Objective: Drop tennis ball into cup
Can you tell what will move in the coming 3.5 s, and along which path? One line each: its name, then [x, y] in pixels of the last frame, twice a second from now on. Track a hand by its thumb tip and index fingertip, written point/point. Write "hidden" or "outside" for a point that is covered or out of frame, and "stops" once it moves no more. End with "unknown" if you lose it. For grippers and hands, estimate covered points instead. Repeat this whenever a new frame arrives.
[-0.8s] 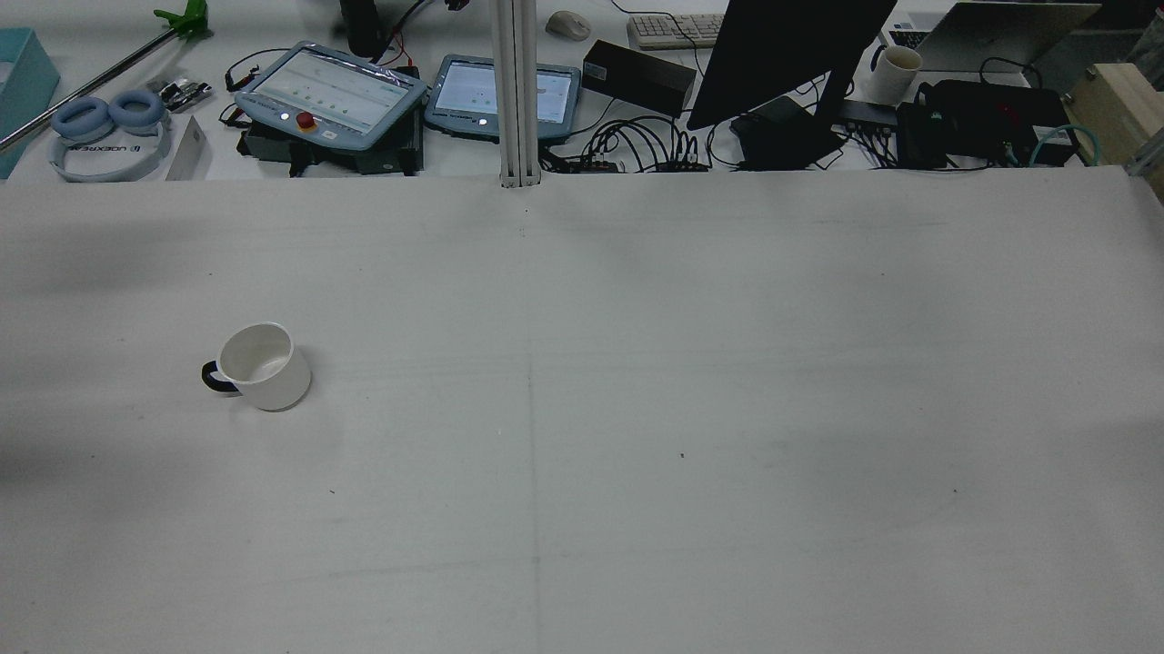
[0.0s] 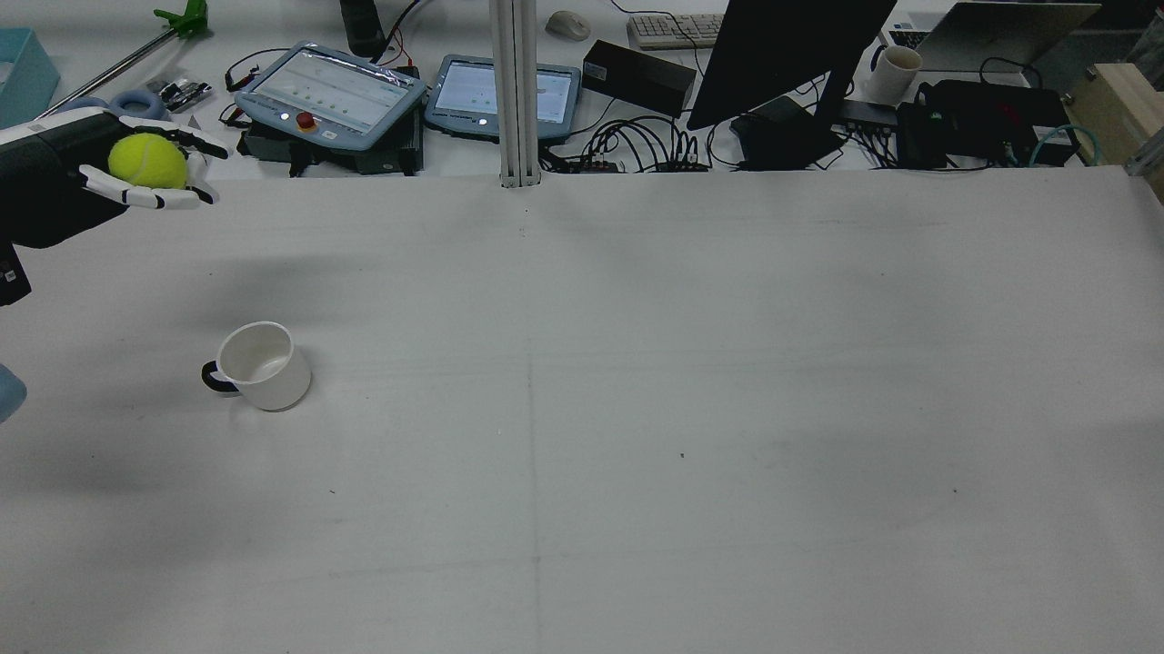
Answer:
yellow tennis ball: [147, 165] [176, 186] [207, 212] [216, 253] [205, 270] [241, 334] [258, 363] [260, 367]
five-fingered robot hand: [196, 200]/[226, 154] [218, 212]/[254, 176] [245, 234]/[288, 200] [255, 276]/[298, 240] [237, 279]/[282, 216] [229, 281]/[271, 207] [204, 166]/[245, 91] outside

